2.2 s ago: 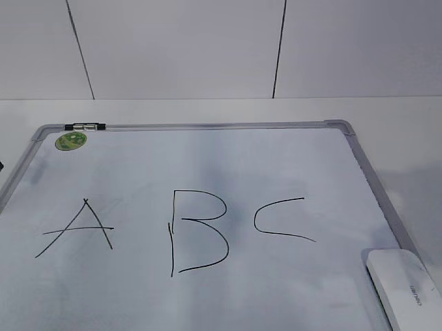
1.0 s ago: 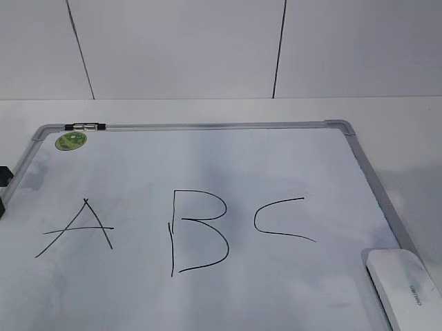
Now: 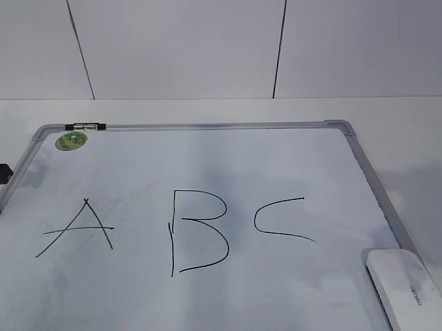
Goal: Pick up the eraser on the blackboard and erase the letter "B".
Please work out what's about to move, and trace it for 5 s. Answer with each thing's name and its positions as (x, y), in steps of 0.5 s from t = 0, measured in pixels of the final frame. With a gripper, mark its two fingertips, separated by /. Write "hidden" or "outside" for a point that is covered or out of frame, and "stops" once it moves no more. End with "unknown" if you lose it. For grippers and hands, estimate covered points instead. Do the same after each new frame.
right gripper: outside outside outside (429, 302)/(441, 291) (428, 300)/(441, 291) (413, 306)/(441, 295) (395, 308)/(441, 295) (387, 308)/(441, 297) (385, 306)/(441, 296) (382, 306)/(441, 296) (382, 314)/(441, 301)

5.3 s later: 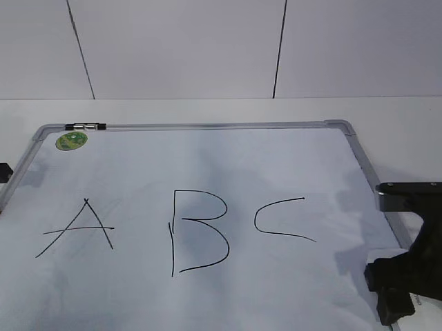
white board eraser: (408, 295) (408, 295) (410, 295) (411, 284) (355, 272) (285, 260) (221, 254) (193, 272) (195, 266) (204, 238) (199, 228)
right gripper: (385, 324)/(441, 309) (386, 321)/(441, 308) (387, 321)/(441, 308) (387, 294)/(441, 280) (331, 281)/(385, 263) (260, 270)/(315, 250) (196, 265)/(250, 241) (169, 287)/(220, 256) (172, 283)/(221, 250) (183, 251)/(228, 225) (178, 242)/(222, 216)

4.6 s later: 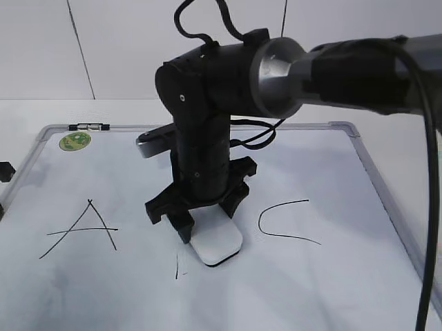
white board eraser: (207, 230) (196, 227) (185, 225) (183, 221) (196, 208) (216, 194) (206, 200) (181, 215) (203, 194) (228, 179) (210, 171)
right gripper: (186, 243)/(230, 218) (175, 242)/(219, 215) (164, 242)/(208, 212) (163, 236)/(206, 209) (177, 221)/(220, 199) (197, 205)/(239, 187) (188, 212)/(230, 192) (161, 228)/(205, 204) (184, 204)/(227, 188) (209, 190)/(250, 172) (189, 184)/(234, 161)

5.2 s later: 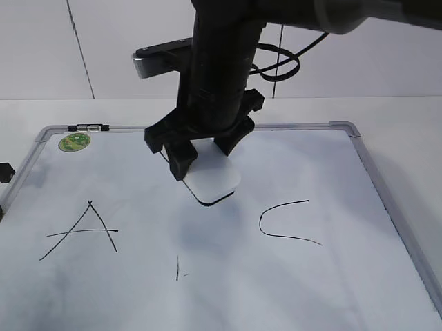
white board eraser: (201, 168) (192, 244) (179, 264) (179, 275) (177, 280) (187, 260) (204, 225) (191, 241) (174, 256) (194, 222) (212, 201)
right gripper: (179, 181)/(227, 156) (175, 271)/(218, 230) (172, 292)/(203, 248) (174, 306)/(198, 257) (172, 312)/(194, 261) (180, 291)/(203, 243) (194, 250)/(221, 211) (180, 267)/(213, 225) (164, 283)/(200, 238) (182, 243)/(218, 208) (200, 218)/(235, 189)

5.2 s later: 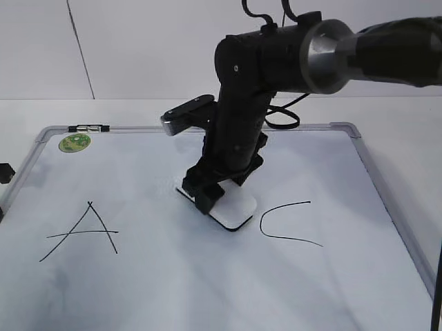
white board eraser: (216, 197) (179, 235) (194, 219) (257, 164) (325, 121) (346, 163) (360, 187) (368, 195) (376, 203) (377, 205) (379, 207)
right gripper: (204, 213)/(239, 185) (167, 258)/(206, 221) (182, 241)/(222, 204) (237, 176)/(282, 154) (303, 128)/(354, 115) (322, 168)/(375, 160) (336, 191)/(389, 185) (345, 200)/(396, 194) (354, 210)/(403, 204) (354, 211)/(405, 206) (356, 214)/(406, 207)

